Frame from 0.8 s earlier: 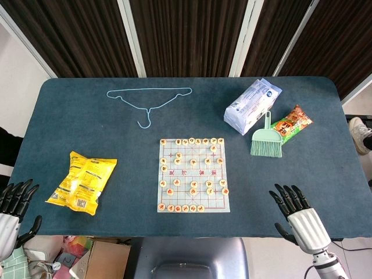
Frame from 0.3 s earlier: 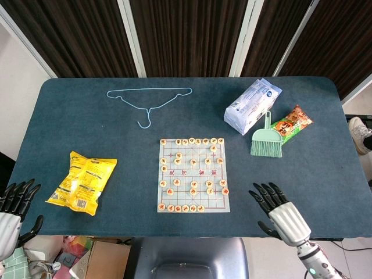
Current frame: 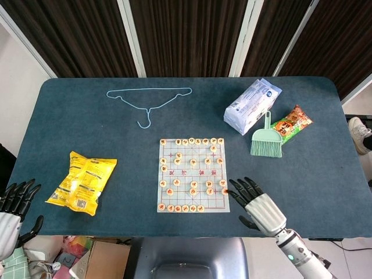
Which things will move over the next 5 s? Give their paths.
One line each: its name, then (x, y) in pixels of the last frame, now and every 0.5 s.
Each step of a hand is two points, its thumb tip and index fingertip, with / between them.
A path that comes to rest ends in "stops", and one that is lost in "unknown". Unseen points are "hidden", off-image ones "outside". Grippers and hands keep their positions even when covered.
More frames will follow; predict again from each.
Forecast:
round wooden xiangqi piece with red character: (171, 208) (171, 208) (171, 208) (171, 208) (171, 208) (171, 208) (171, 207) (169, 201) (161, 191) stops
left robot hand: (42, 216)/(41, 185) (41, 215)/(39, 183) (38, 214)/(36, 183) (36, 215)/(33, 183) (35, 216)/(33, 184) (34, 216)/(32, 185) (33, 217)/(30, 185) (32, 217)/(28, 185) (28, 216)/(23, 185) (26, 216)/(20, 184) (25, 217)/(20, 185)
right robot hand: (239, 216)/(227, 191) (203, 217)/(193, 199) (181, 215)/(173, 202) (175, 213)/(169, 201) (173, 213)/(168, 203) (172, 213)/(167, 204) (172, 211)/(167, 203) (169, 206)/(165, 197) (161, 195)/(158, 187) (160, 195)/(156, 186) (161, 195)/(156, 184)

